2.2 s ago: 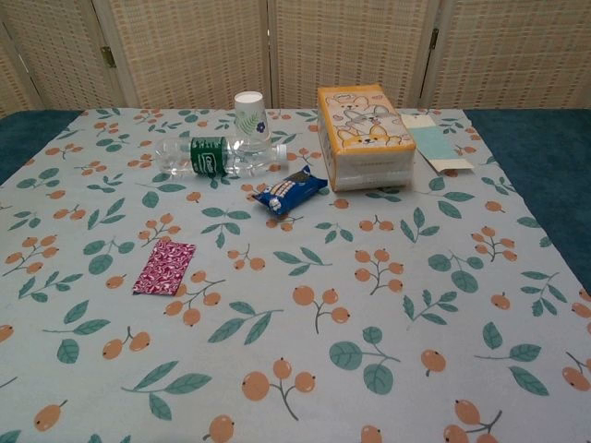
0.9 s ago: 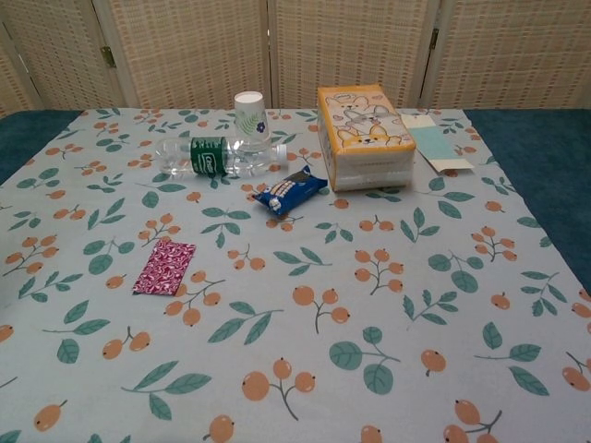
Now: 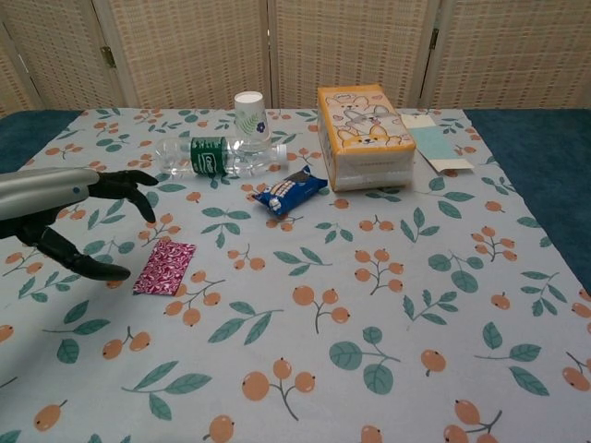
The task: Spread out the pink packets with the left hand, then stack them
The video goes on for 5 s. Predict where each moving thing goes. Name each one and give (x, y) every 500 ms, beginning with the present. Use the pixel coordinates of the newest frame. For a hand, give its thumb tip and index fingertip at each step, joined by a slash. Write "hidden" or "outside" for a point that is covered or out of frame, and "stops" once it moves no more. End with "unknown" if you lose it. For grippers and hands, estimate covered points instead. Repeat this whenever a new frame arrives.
pink patterned packet: (164, 268) (164, 268) (164, 268) (167, 269) (191, 272) (200, 275) (201, 275) (206, 275) (224, 273) stops
pink patterned packet: (164, 268) (164, 268) (164, 268) (166, 269) (172, 270) (175, 271) (175, 271) (176, 272) (184, 272) stops
silver and black robot hand: (127, 273)/(152, 220) (151, 258)/(154, 246) (154, 274)/(153, 258) (163, 285)/(160, 266) (196, 299)/(191, 272) (219, 305)/(211, 275) (191, 294)/(185, 266) (193, 301)/(185, 272) (216, 303)/(207, 272) (222, 297)/(213, 264) (205, 285)/(196, 255)

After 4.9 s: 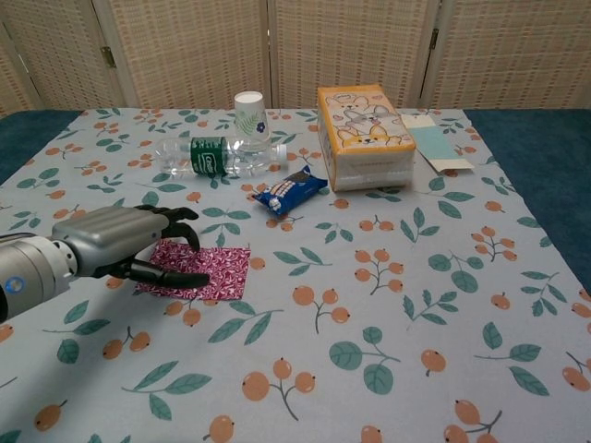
pink patterned packet: (184, 272) (183, 281) (172, 307) (166, 323) (166, 324) (163, 328) (158, 335) stops
silver and black robot hand: (207, 280)/(197, 250) (197, 306)/(192, 273) (182, 336)/(182, 293) (177, 342)/(179, 296) (182, 326)/(181, 285) (185, 338)/(184, 295) (185, 344)/(188, 291) (170, 316)/(185, 258) (140, 283)/(177, 222) (145, 295)/(181, 237) (151, 295)/(184, 237)

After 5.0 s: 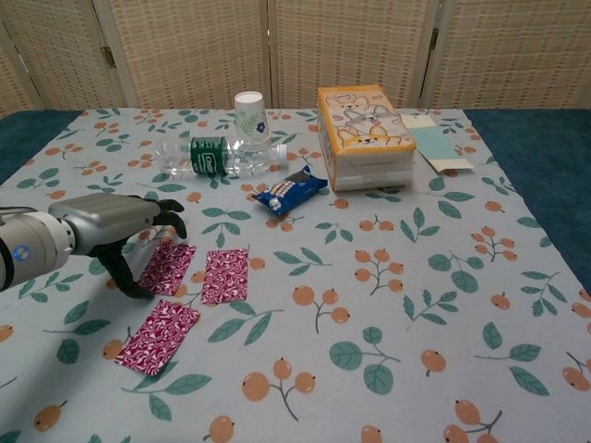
pink patterned packet: (164, 268) (165, 268) (166, 268) (165, 265) (161, 261) (161, 260) (195, 264) (218, 263) (217, 267) (218, 272) (218, 276)
silver and black robot hand: (151, 295)/(184, 237) (151, 295)/(180, 241) (151, 295)/(178, 242) (149, 291)/(176, 239) (141, 286)/(169, 234) (137, 285)/(167, 234) (175, 288)/(198, 238) (202, 286)/(219, 238) (202, 290)/(219, 240) (205, 297)/(226, 236) (194, 295)/(221, 225)

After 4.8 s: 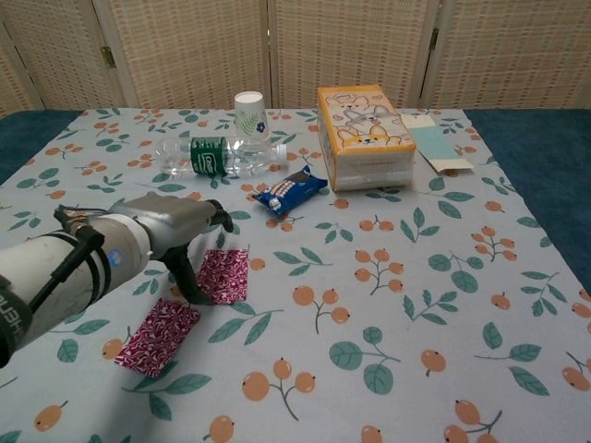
pink patterned packet: (158, 337) (158, 337) (158, 337) (158, 337) (158, 337) (158, 337) (158, 337) (158, 339) (163, 320) (189, 287) (217, 261)
silver and black robot hand: (209, 300)/(230, 231) (172, 287)/(208, 216) (136, 337)/(193, 260) (128, 362)/(193, 284) (125, 371)/(189, 293) (125, 374)/(186, 298) (127, 374)/(185, 301) (127, 374)/(183, 305) (132, 349)/(178, 287) (162, 313)/(196, 256) (197, 286)/(220, 235)

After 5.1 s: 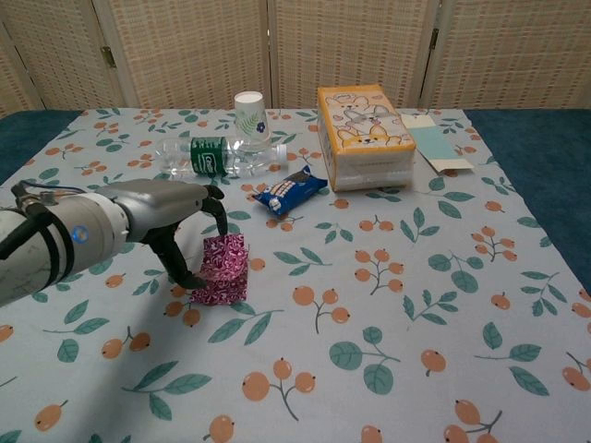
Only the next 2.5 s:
pink patterned packet: (222, 258) (221, 265) (218, 270) (220, 273) stops
silver and black robot hand: (203, 283)/(223, 234) (206, 291)/(225, 239) (202, 297)/(223, 244) (205, 300)/(227, 243) (201, 295)/(226, 232) (194, 267)/(219, 198)

